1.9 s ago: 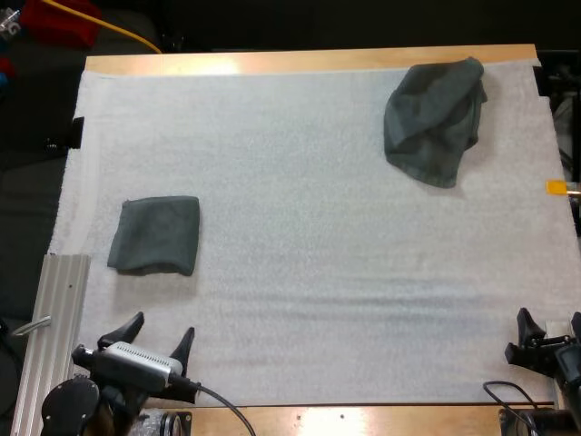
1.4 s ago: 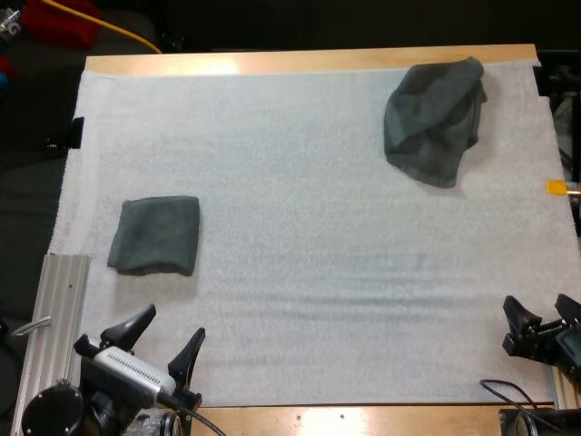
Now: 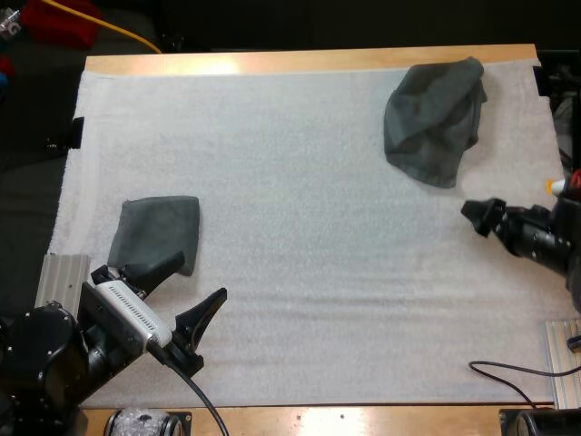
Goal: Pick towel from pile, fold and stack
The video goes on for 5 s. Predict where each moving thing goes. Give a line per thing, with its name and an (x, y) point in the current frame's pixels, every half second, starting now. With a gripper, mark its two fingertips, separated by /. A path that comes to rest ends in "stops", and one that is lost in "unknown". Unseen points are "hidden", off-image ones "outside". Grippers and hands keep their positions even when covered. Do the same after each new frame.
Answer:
dark gray towel: (433, 122) (433, 122) (433, 122) (433, 122) (433, 122) (432, 122) (430, 121) (428, 119) (427, 116) (366, 168) (315, 226)
robot's right gripper: (468, 212)/(508, 215) (458, 176)/(489, 192) (452, 170)/(477, 191) (446, 151)/(469, 174) (439, 159)/(462, 182) (443, 171)/(451, 178) (462, 151)/(464, 152) (444, 75)/(447, 75) (429, 63)/(431, 61) (360, 121)/(362, 119) (294, 174)/(295, 171)

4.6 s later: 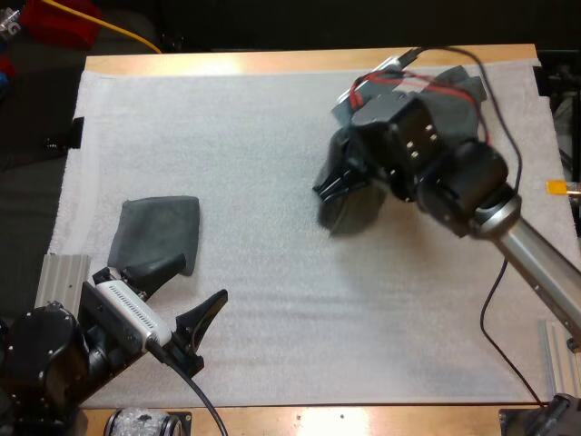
dark gray towel: (353, 180) (305, 238) (319, 245) (332, 252) (350, 258) (352, 259) stops
robot's left gripper: (187, 266)/(223, 295) (187, 266)/(223, 294) (187, 266)/(223, 294) (189, 265)/(224, 293) (208, 275)/(240, 305) (244, 269)/(271, 294) (275, 272)/(302, 287) (280, 286)/(307, 295) (289, 302)/(315, 306) (300, 289)/(324, 292) (306, 295)/(329, 294)
robot's right gripper: (346, 131)/(348, 129) (280, 186)/(281, 184) (299, 208)/(300, 206) (375, 221)/(376, 219) (442, 233)/(443, 231) (452, 253)/(454, 251) (452, 250)/(453, 248) stops

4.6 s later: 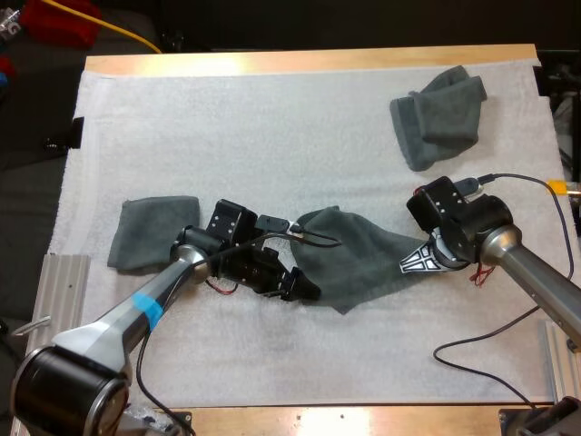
dark gray towel: (354, 260) (354, 260) (354, 260) (353, 258) (352, 254) (350, 250) (350, 225) (346, 221) (345, 253) (348, 299) (343, 315)
robot's left gripper: (301, 288)/(326, 290) (307, 294)/(330, 293) (309, 291)/(330, 290) (320, 292)/(323, 292) (323, 300)/(323, 300) (315, 265)/(315, 265) (306, 221)/(306, 221) (305, 202)/(305, 202) (306, 244)/(306, 244) (302, 300)/(302, 300) (288, 314)/(288, 314)
robot's right gripper: (451, 250)/(453, 249) (449, 247)/(451, 246) (449, 247)/(451, 246) (449, 247)/(451, 246) (449, 247)/(450, 245) (437, 235)/(438, 234) (437, 189)/(439, 188) (438, 165)/(440, 164) (431, 211)/(433, 209) (431, 265)/(433, 263) (415, 281)/(417, 279)

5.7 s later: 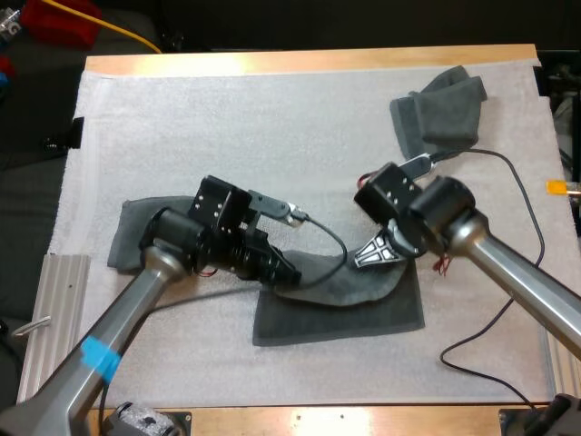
dark gray towel: (339, 298) (337, 290) (336, 284) (335, 274) (332, 265) stops
robot's left gripper: (298, 269)/(298, 269) (295, 255)/(295, 255) (284, 238)/(284, 238) (270, 232)/(271, 230) (260, 224)/(272, 199) (253, 182)/(266, 167) (241, 167)/(257, 160) (217, 200)/(242, 200) (196, 251)/(227, 256) (179, 316)/(217, 322) (181, 321)/(218, 326)
robot's right gripper: (402, 233)/(403, 232) (401, 226)/(403, 225) (392, 210)/(394, 210) (394, 188)/(396, 189) (375, 167)/(405, 178) (377, 165)/(414, 168) (403, 183)/(446, 176) (419, 207)/(467, 194) (440, 258)/(492, 241) (458, 311)/(508, 298) (426, 314)/(470, 304)

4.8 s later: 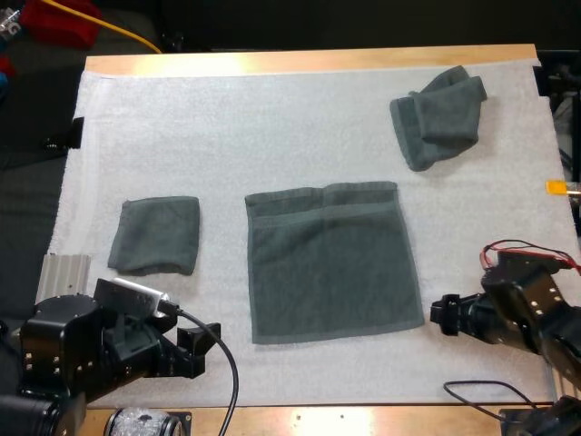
robot's left gripper: (180, 318)/(217, 324) (181, 321)/(218, 326) (181, 321)/(218, 326) (181, 321)/(218, 326) (181, 315)/(219, 321) (199, 309)/(233, 310) (222, 320)/(252, 312) (233, 326)/(262, 315) (243, 334)/(270, 319) (270, 340)/(297, 328) (275, 341)/(292, 334)
robot's right gripper: (438, 310)/(484, 299) (419, 314)/(459, 310) (403, 309)/(435, 313) (392, 307)/(419, 314) (410, 310)/(412, 310) stops

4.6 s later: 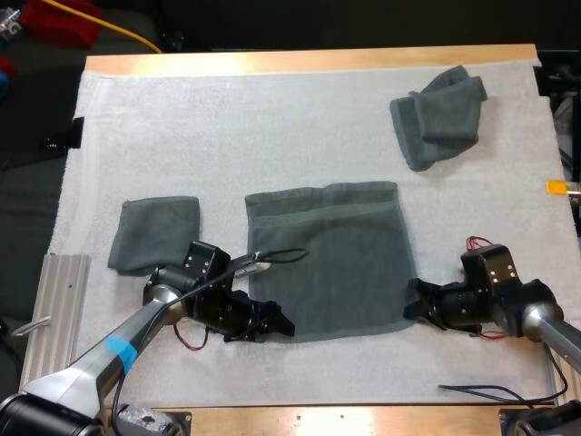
dark gray towel: (330, 263) (331, 262) (332, 261) (337, 280) (341, 302) (338, 283) (340, 271) (339, 266) (339, 263) stops
robot's left gripper: (273, 340)/(300, 328) (275, 342)/(287, 337) (273, 322)/(273, 322) (279, 353)/(279, 353) (274, 383)/(274, 383) (285, 330)/(285, 330) (289, 278)/(289, 278) (288, 261)/(288, 261) (285, 254)/(285, 254) (284, 253)/(288, 250) (282, 254)/(300, 241)
robot's right gripper: (411, 310)/(412, 310) (411, 310)/(411, 310) (421, 310)/(422, 310) (419, 330)/(420, 330) (427, 360)/(428, 360) (406, 301)/(406, 301) (404, 257)/(404, 257) (405, 237)/(405, 237) (406, 229)/(406, 229) (410, 226)/(411, 226) (390, 215)/(418, 227)

